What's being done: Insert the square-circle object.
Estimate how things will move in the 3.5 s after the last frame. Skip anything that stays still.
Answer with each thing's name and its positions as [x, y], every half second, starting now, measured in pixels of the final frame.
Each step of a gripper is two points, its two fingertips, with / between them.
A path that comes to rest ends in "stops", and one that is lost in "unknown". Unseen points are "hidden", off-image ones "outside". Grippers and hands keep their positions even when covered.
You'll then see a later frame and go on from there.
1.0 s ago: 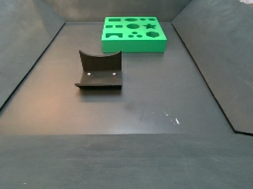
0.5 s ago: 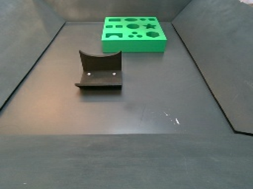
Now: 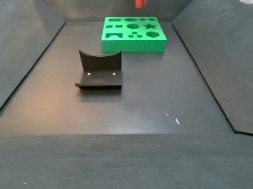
red square-circle peg: [141, 1] [142, 3] [143, 5] [145, 7] [148, 8] [148, 9] [148, 12] [145, 14]
robot gripper: outside outside outside [144, 1]/[145, 0] [147, 3]/[148, 1] [146, 8]/[148, 6] [147, 13]/[148, 10] [144, 16]/[145, 13]

